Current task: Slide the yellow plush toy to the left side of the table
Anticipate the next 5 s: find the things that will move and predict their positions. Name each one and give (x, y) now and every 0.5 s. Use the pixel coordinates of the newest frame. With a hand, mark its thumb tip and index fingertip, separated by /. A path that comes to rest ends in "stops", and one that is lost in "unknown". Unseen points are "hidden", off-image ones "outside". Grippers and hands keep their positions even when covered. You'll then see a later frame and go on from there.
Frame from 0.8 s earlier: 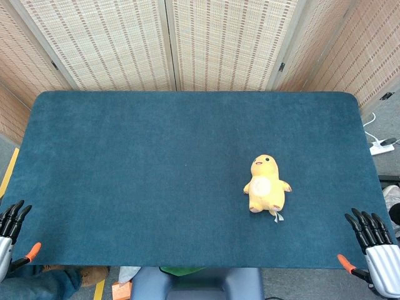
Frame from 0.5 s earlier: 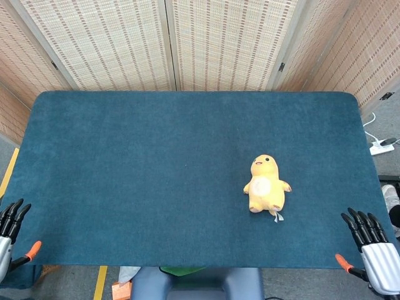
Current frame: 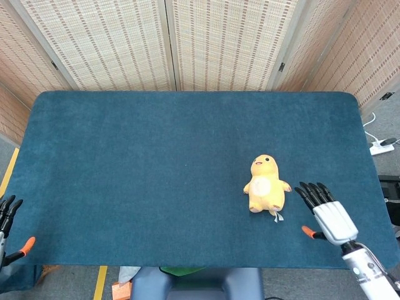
yellow plush toy: (266, 186) (265, 187) (246, 188) (204, 208) (188, 225) (192, 224) stops
left robot hand: (34, 238)/(23, 200) (31, 236)/(18, 198) (30, 236)/(17, 198) (28, 236)/(14, 198) (27, 236)/(12, 199) (26, 237)/(11, 199) (28, 238)/(13, 200) (51, 239)/(44, 202) (112, 246)/(123, 213) (160, 251)/(184, 223) (181, 251)/(209, 226)
right robot hand: (302, 227)/(295, 188) (281, 215)/(269, 180) (259, 212)/(242, 182) (222, 228)/(199, 204) (206, 243)/(181, 223) (209, 243)/(182, 218) (222, 242)/(195, 212) (265, 241)/(248, 205) (320, 246)/(318, 204) (351, 251)/(360, 207) (367, 253)/(383, 209)

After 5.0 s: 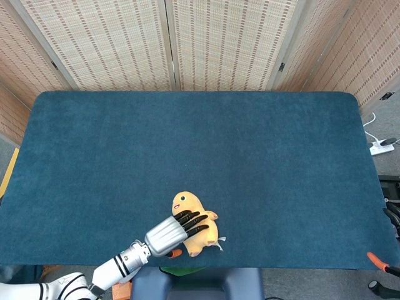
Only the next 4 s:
yellow plush toy: (194, 224) (198, 223) (193, 226) (159, 212) (123, 214) (121, 217) stops
left robot hand: (181, 251)/(209, 226) (186, 247)/(212, 224) (189, 243)/(206, 226) (156, 234)/(173, 217) (119, 234)/(137, 217) (116, 237)/(135, 214) (110, 238)/(126, 210) (82, 236)/(87, 203) (51, 233)/(43, 195)
right robot hand: (367, 253)/(383, 209) (368, 253)/(383, 209) (364, 256)/(377, 212) (356, 259)/(367, 214) (339, 261)/(347, 217) (336, 261)/(343, 217) (336, 262)/(344, 219) (341, 259)/(351, 217) (346, 251)/(356, 211)

